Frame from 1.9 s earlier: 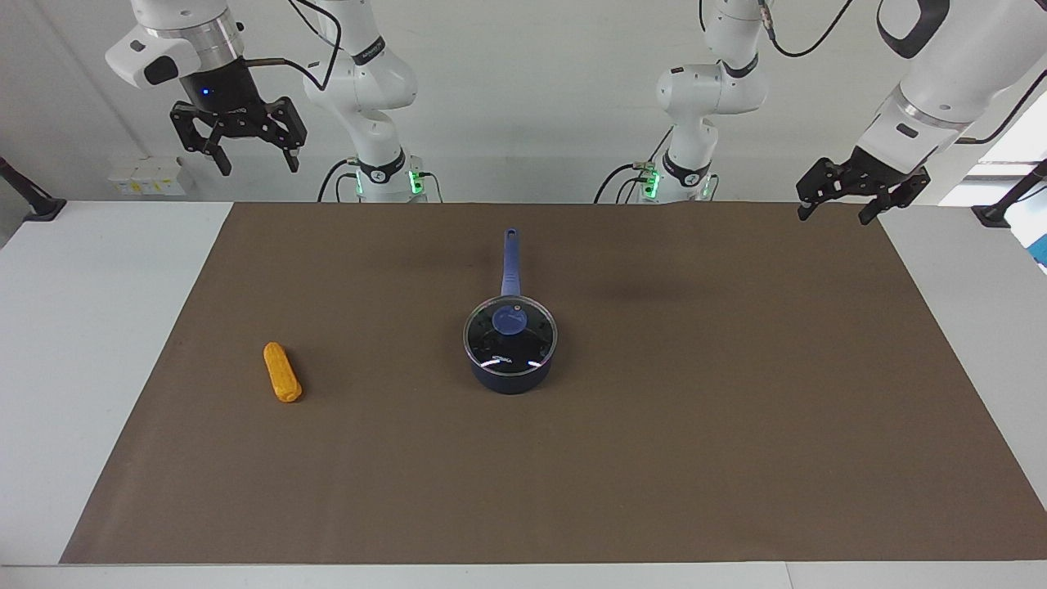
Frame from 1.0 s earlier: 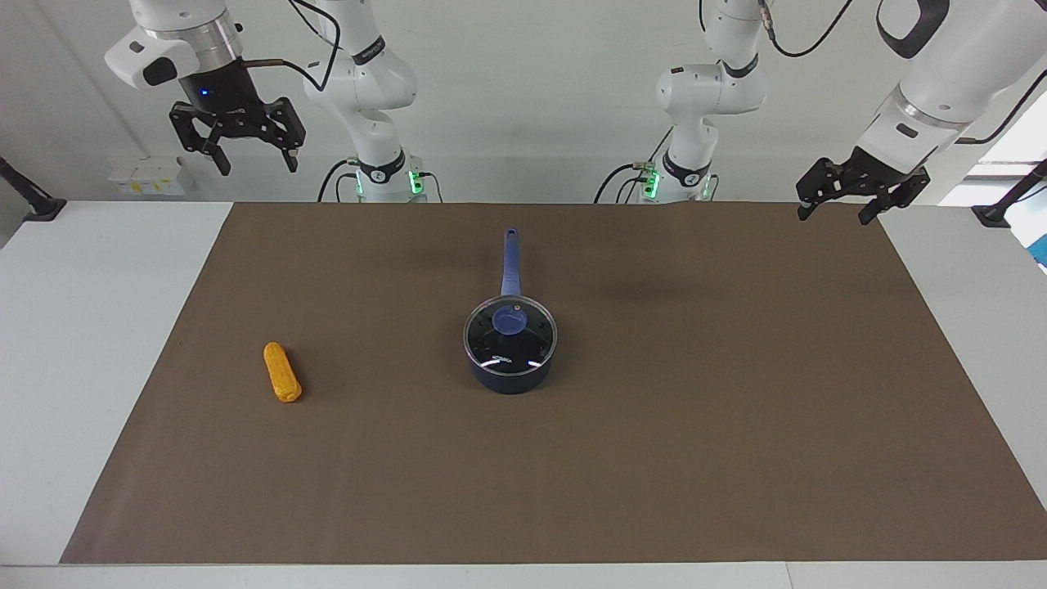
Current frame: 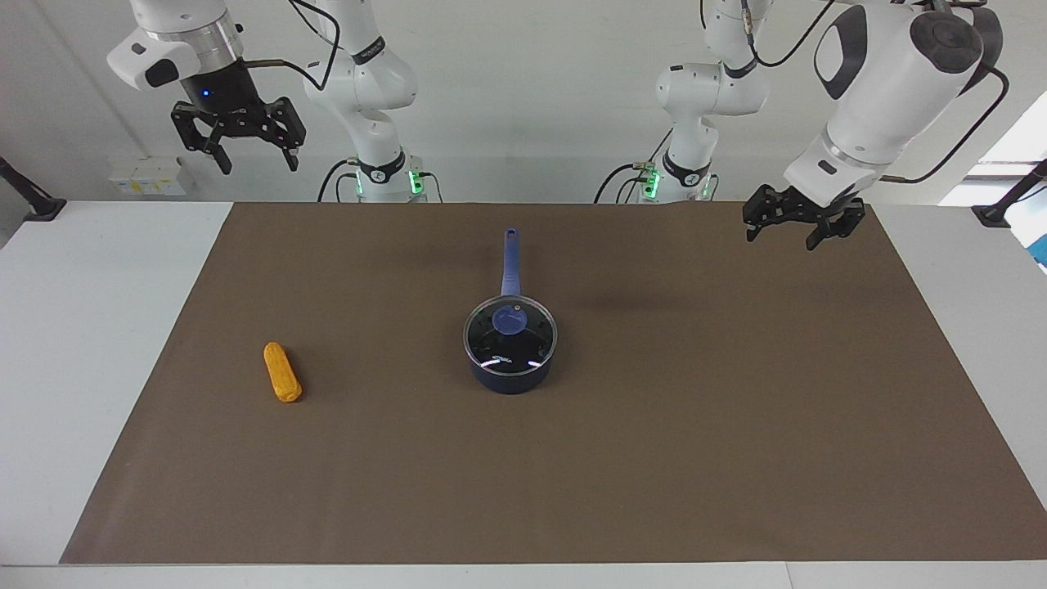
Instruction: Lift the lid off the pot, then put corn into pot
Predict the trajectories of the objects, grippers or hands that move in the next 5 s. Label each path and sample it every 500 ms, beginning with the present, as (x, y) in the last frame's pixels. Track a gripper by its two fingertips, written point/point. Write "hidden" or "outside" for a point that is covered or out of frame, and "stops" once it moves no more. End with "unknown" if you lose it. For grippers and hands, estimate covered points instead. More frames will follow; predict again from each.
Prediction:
yellow corn cob: (281, 371) (281, 371) (281, 371) (281, 371) (281, 371) (282, 371) (284, 371) (285, 371) (284, 371) (277, 352) (289, 317)
glass lid with blue knob: (510, 334) (510, 334) (510, 334) (510, 334) (510, 334) (510, 334) (510, 334) (510, 334) (513, 334) (523, 334) (555, 340)
robot's left gripper: (754, 237)/(810, 244) (699, 260)/(753, 269) (627, 289)/(677, 301) (574, 300)/(622, 312) (515, 292)/(562, 301) (487, 304)/(535, 310) (489, 318)/(536, 323) (488, 321)/(535, 326) (493, 324)/(524, 328) (492, 323)/(523, 326) (526, 329)/(560, 331)
robot's right gripper: (230, 169)/(292, 167) (255, 235)/(311, 227) (267, 312)/(319, 298) (257, 368)/(302, 341) (260, 383)/(301, 356) (274, 380)/(296, 365) (278, 379)/(296, 368) (278, 379)/(296, 369) (278, 379)/(295, 369) (265, 361)/(284, 351) (271, 315)/(292, 306)

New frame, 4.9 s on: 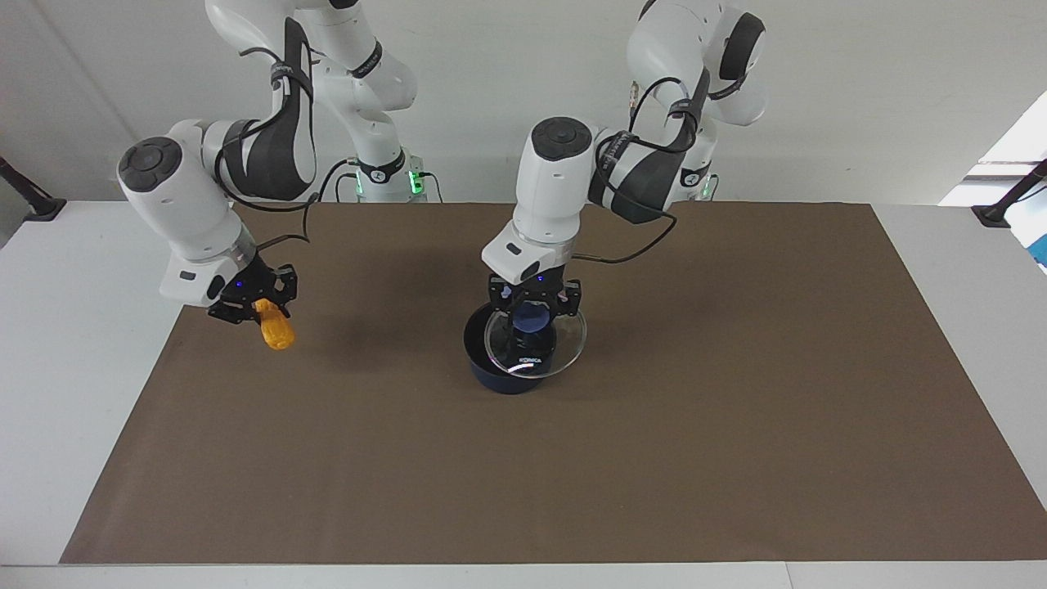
yellow corn cob: (272, 321) (345, 304) (434, 309) (495, 327) (512, 341) (510, 343) (513, 345) (521, 347) stops
glass lid with blue knob: (535, 335) (623, 355) (680, 353) (720, 337) (747, 319) (760, 317) stops
robot's left gripper: (511, 324)/(544, 326) (601, 341)/(634, 346) (670, 347)/(701, 357) (703, 324)/(731, 336) (739, 302)/(765, 313) (752, 303)/(777, 314) (753, 302)/(792, 319) (771, 313)/(814, 329) (770, 316)/(821, 325) (780, 293)/(836, 297) (804, 252)/(860, 255)
robot's right gripper: (264, 324)/(285, 315) (337, 305)/(358, 299) (423, 301)/(445, 298) (490, 324)/(510, 321) (502, 341)/(521, 339) (500, 340)/(518, 338) (493, 342)/(527, 338) (452, 335)/(502, 330) (365, 285)/(420, 281) (280, 233)/(339, 232) (236, 180)/(298, 181)

